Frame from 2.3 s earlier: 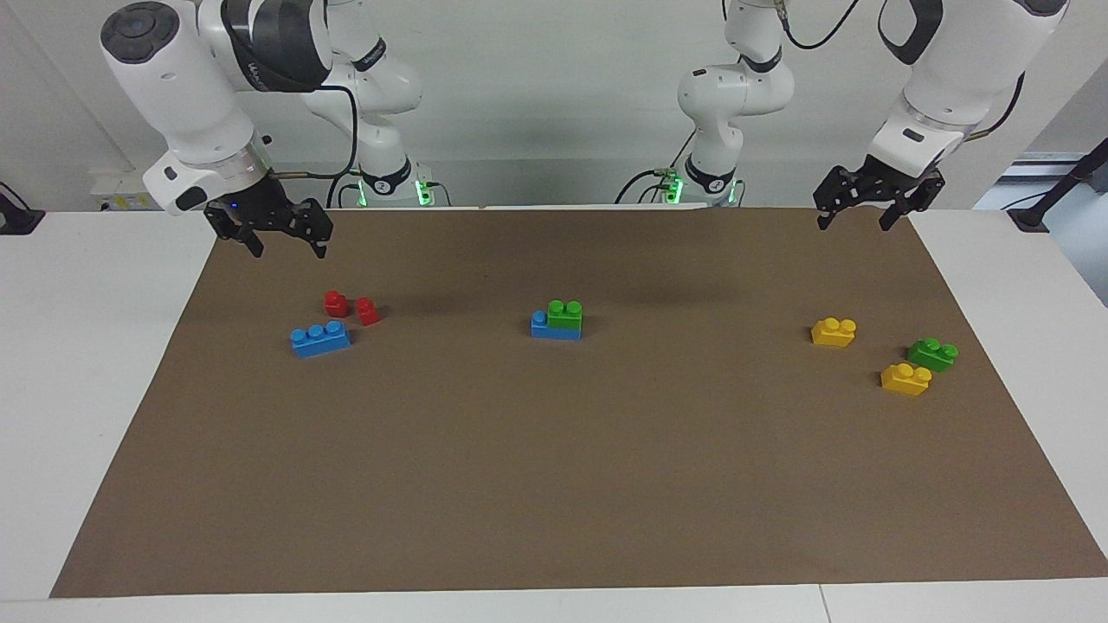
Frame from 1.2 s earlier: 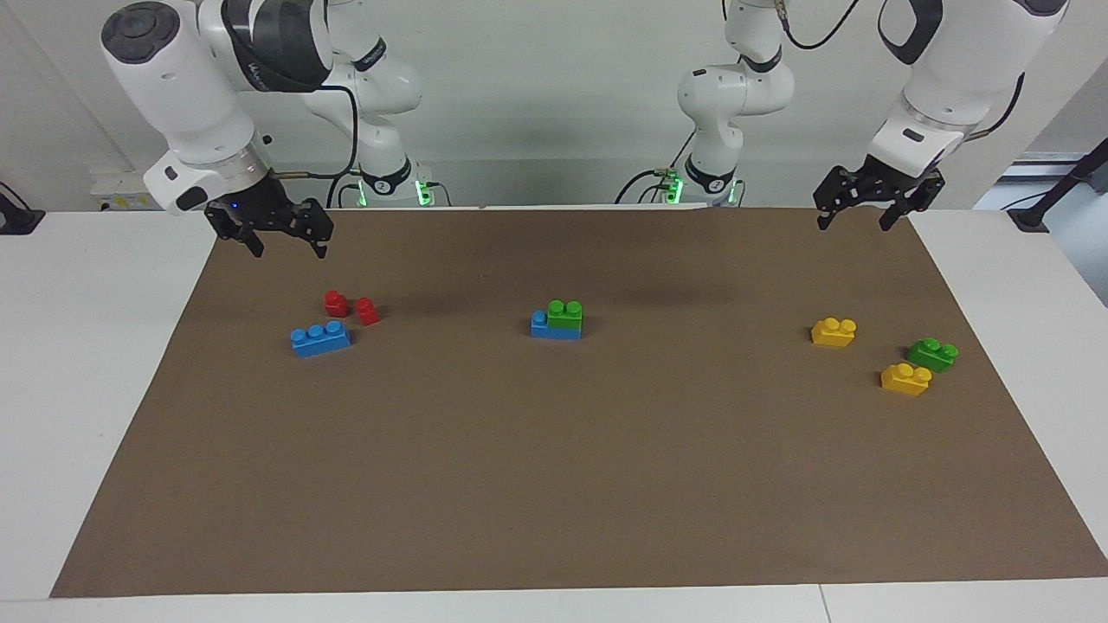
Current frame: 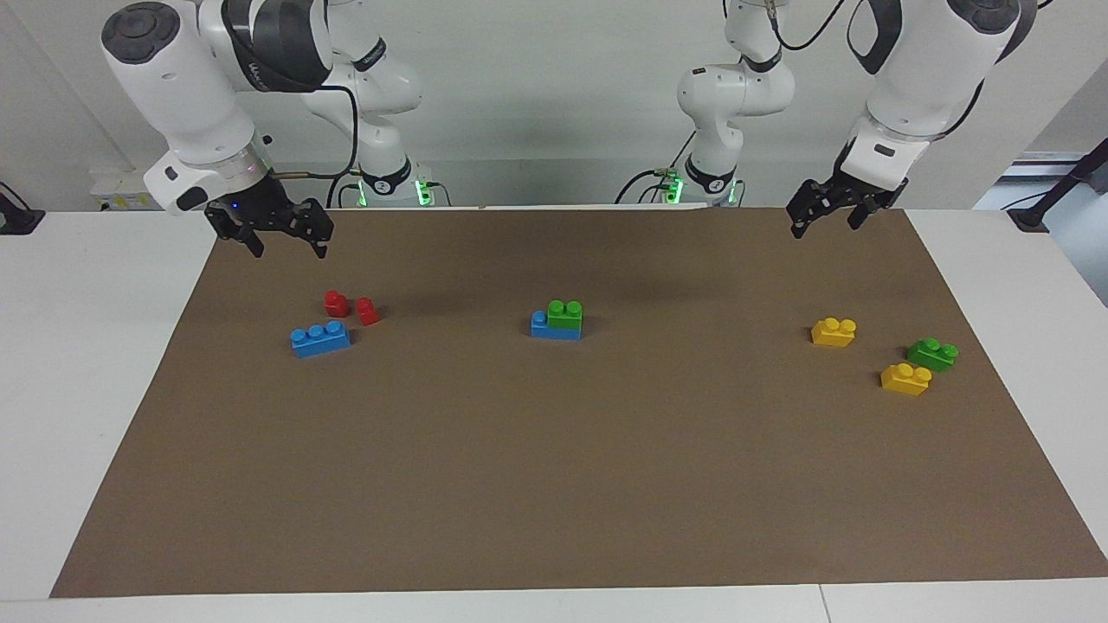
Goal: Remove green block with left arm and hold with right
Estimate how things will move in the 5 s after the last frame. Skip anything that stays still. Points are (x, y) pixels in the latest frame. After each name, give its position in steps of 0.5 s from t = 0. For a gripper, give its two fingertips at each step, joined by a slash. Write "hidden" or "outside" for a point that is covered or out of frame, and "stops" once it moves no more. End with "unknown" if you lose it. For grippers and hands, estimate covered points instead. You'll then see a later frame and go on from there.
robot's left gripper: (802, 232)/(854, 224) (773, 237)/(818, 219) (757, 248)/(781, 218) (708, 256)/(715, 220) (675, 259)/(677, 222) (638, 288)/(634, 250) (618, 314)/(611, 275) (612, 331)/(603, 292) (591, 343)/(583, 304) (586, 334)/(580, 294) (577, 326)/(569, 287)
robot's right gripper: (263, 252)/(321, 253) (263, 252)/(321, 253) (284, 251)/(339, 257) (357, 244)/(402, 264) (391, 248)/(426, 274) (430, 248)/(448, 285) (447, 259)/(456, 298) (481, 270)/(483, 310) (496, 277)/(493, 317) (513, 284)/(509, 322) (516, 287)/(511, 325)

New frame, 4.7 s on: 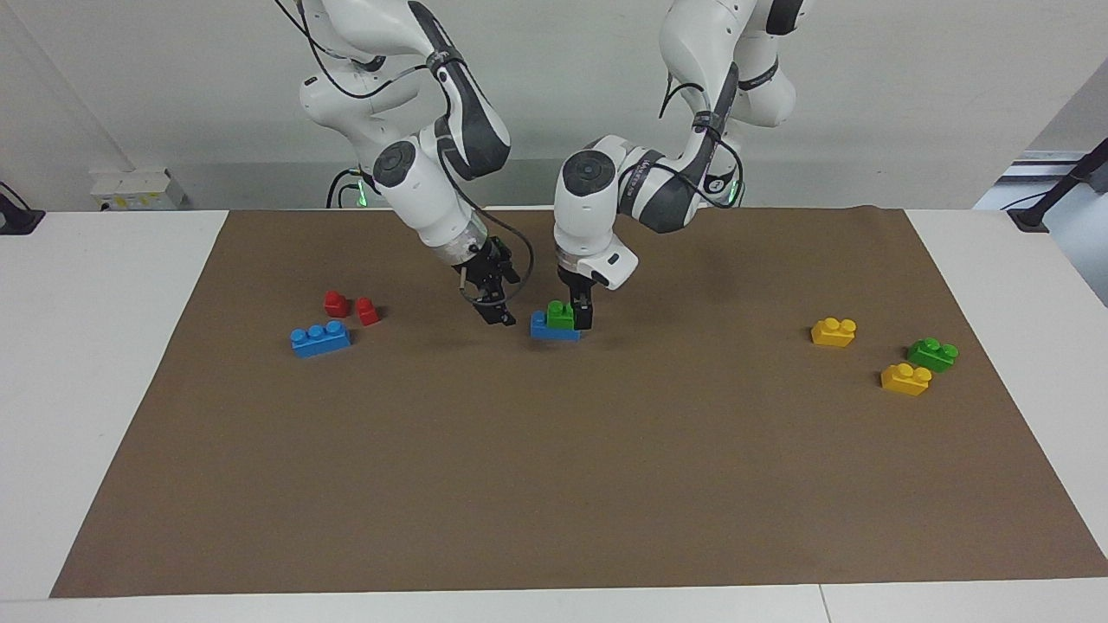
green block: (564, 315) (564, 315) (564, 315) (564, 315) (564, 315) (564, 316) (564, 318) (564, 318) (566, 315) (584, 312) (628, 320)
robot's left gripper: (580, 329)/(574, 290) (577, 326)/(569, 288) (575, 330)/(567, 292) (574, 333)/(566, 295) (574, 333)/(566, 295) (572, 332)/(564, 294) (572, 332)/(564, 295) (571, 331)/(565, 299) (571, 327)/(568, 313) (581, 321)/(577, 307) (642, 332)/(637, 317)
robot's right gripper: (516, 284)/(511, 323) (521, 288)/(515, 326) (527, 296)/(521, 333) (527, 302)/(522, 339) (535, 307)/(530, 343) (539, 311)/(534, 344) (541, 323)/(539, 337) stops

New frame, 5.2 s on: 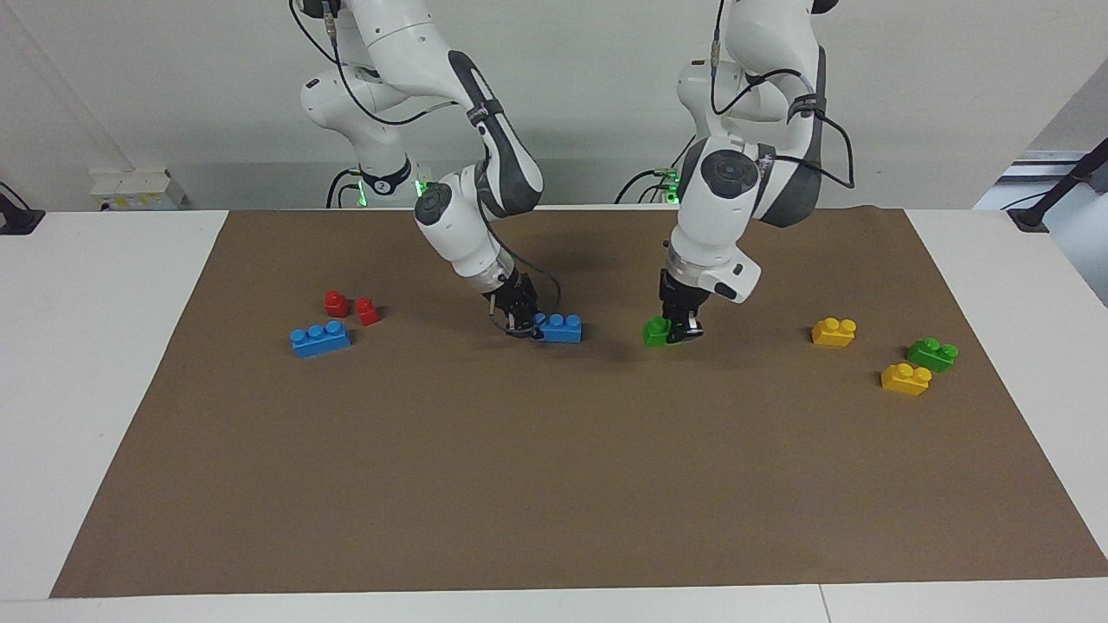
green block: (663, 331) (725, 342) (785, 351) (820, 361) (830, 373) (833, 388) stops
long blue block: (557, 329) (509, 335) (439, 343) (379, 353) (360, 361) (355, 369) stops
robot's left gripper: (671, 341)/(665, 326) (742, 356)/(738, 340) (803, 362)/(801, 347) (835, 373)/(835, 359) (833, 392)/(835, 379) (841, 398)/(843, 384) (848, 403)/(848, 385) (851, 409)/(852, 374) (853, 399)/(862, 363) (837, 366)/(866, 337) (828, 323)/(873, 306)
robot's right gripper: (541, 324)/(540, 338) (514, 331)/(513, 345) (412, 339)/(411, 355) (356, 354)/(354, 369) (342, 362)/(340, 378) (341, 367)/(339, 382) (344, 368)/(341, 385) (344, 353)/(339, 391) (324, 336)/(324, 377) (307, 296)/(326, 333) (271, 266)/(318, 280)

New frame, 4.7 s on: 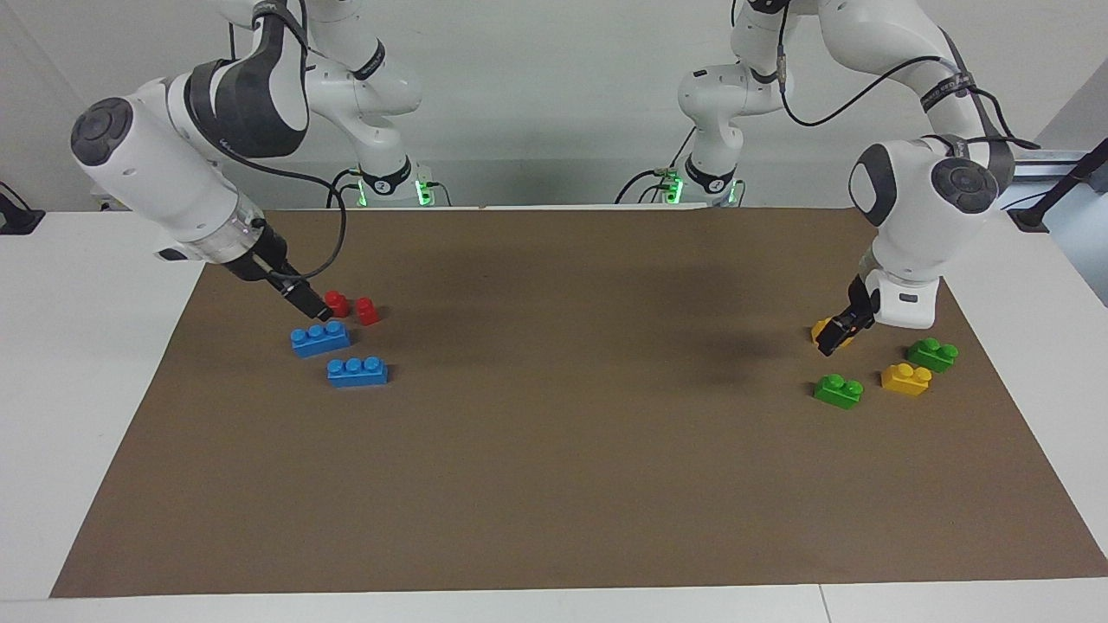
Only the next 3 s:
robot's left gripper: (829, 351)/(865, 326) (827, 307)/(878, 294) (827, 251)/(881, 243) (818, 241)/(870, 236) (818, 232)/(873, 230) stops
robot's right gripper: (300, 284)/(328, 315) (261, 259)/(315, 263) (271, 233)/(332, 230) (253, 233)/(315, 232) (248, 232)/(309, 236) stops

